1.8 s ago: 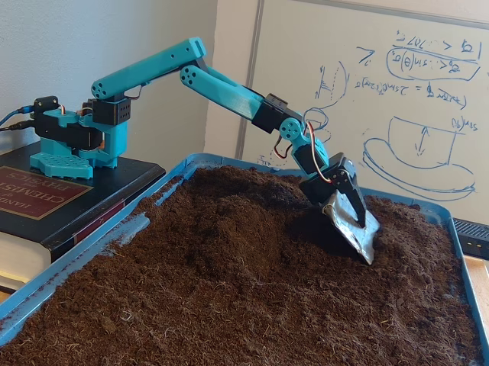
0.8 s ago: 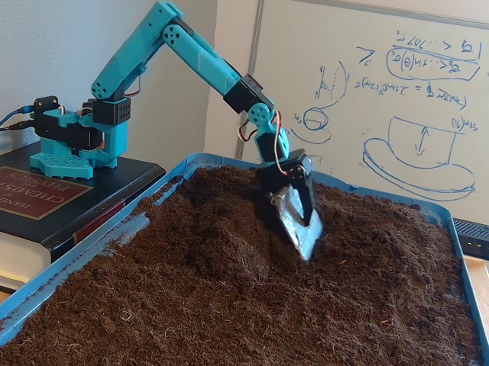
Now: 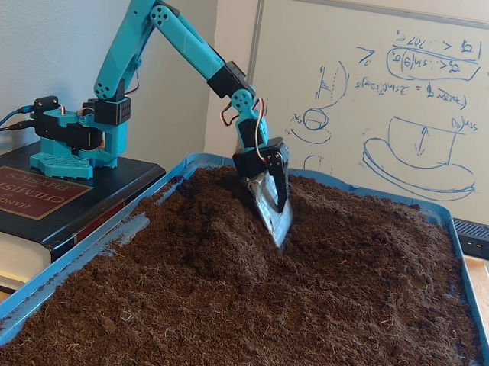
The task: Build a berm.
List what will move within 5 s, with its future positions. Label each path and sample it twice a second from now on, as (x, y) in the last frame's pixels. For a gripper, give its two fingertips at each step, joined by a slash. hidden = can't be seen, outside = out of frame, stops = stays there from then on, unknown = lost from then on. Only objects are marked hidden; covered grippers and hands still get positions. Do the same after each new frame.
silver scoop blade: (271, 207) (273, 181) (309, 165) (320, 189) (328, 204) (332, 205) (326, 205) (306, 198) (293, 189) (280, 181) (270, 171)
black robot gripper: (280, 213)/(274, 215) (280, 184)/(274, 187) (317, 167)/(311, 171) (328, 190)/(322, 194) (336, 206)/(330, 209) (341, 210)/(335, 213) (335, 210)/(329, 213) (313, 201)/(307, 204) (299, 193)/(294, 195) (285, 185)/(280, 187) (276, 176)/(270, 177)

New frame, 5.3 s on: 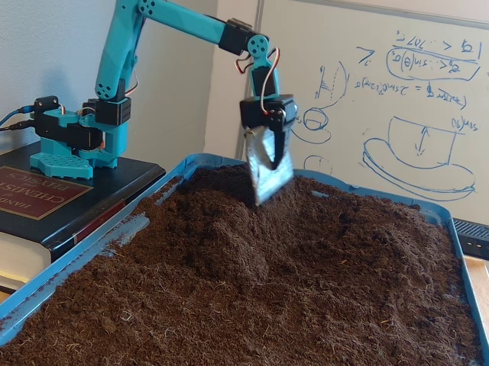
silver scoop blade: (268, 164) (229, 126) (215, 130) (200, 149) (209, 158) (212, 160) (217, 162) (221, 163) (227, 165) (235, 165) (231, 164)
black robot gripper: (274, 169)/(267, 170) (233, 135)/(227, 134) (219, 142)/(214, 140) (200, 163)/(195, 160) (213, 171)/(207, 169) (216, 173)/(209, 171) (221, 174)/(214, 172) (225, 176)/(217, 173) (231, 177)/(224, 175) (239, 178)/(231, 175) (236, 177)/(228, 175)

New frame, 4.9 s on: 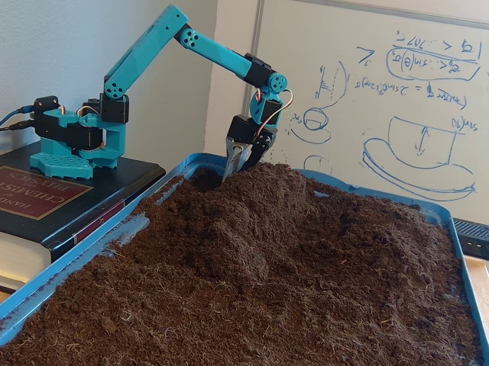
silver scoop blade: (235, 165) (219, 164) (203, 162) (196, 157) (195, 142) (184, 129) (178, 152) (177, 173) (180, 188) (191, 197) (196, 199)
black robot gripper: (239, 178)/(231, 175) (223, 176)/(216, 174) (206, 174)/(200, 172) (199, 169)/(192, 167) (197, 154)/(191, 152) (187, 142)/(181, 140) (183, 162)/(176, 161) (181, 182)/(175, 181) (184, 196)/(177, 195) (195, 205)/(188, 203) (201, 208)/(193, 205)

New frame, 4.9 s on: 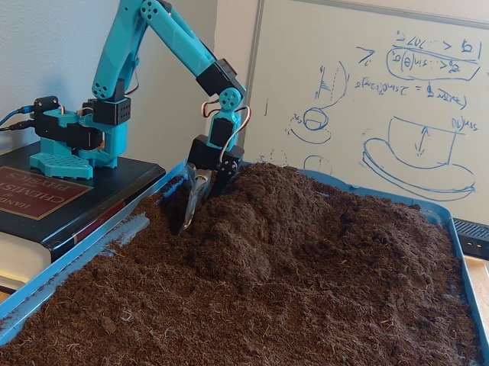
silver scoop blade: (196, 199) (196, 200) (219, 192) (222, 178) (204, 146) (181, 134) (169, 171) (162, 215) (162, 218) (164, 220) (169, 225)
brown soil mound: (255, 218) (256, 218) (263, 220) stops
black robot gripper: (201, 207)/(193, 205) (202, 208)/(193, 206) (228, 202)/(219, 201) (228, 186)/(221, 185) (209, 154)/(203, 153) (188, 145)/(181, 144) (177, 179)/(169, 179) (169, 219)/(161, 218) (167, 218)/(159, 218) (169, 221)/(161, 220) (174, 227)/(166, 225)

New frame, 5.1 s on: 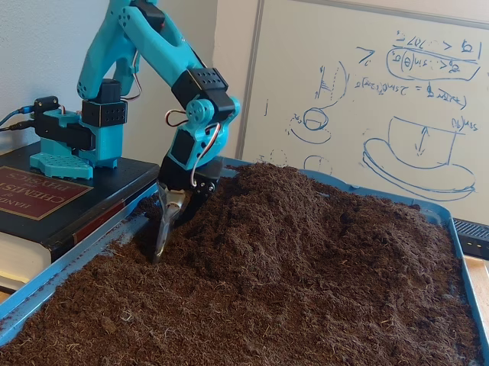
silver scoop blade: (170, 226) (188, 226) (198, 229) (206, 227) (202, 228) (196, 188) (190, 148) (193, 121) (186, 138) (180, 151) (159, 177)
black robot gripper: (175, 228)/(167, 226) (196, 231)/(186, 230) (206, 234)/(196, 233) (214, 233)/(204, 231) (211, 233)/(201, 232) (204, 196)/(195, 194) (196, 158)/(188, 156) (200, 131)/(193, 131) (194, 145)/(187, 146) (190, 156)/(183, 158) (167, 182)/(160, 184)

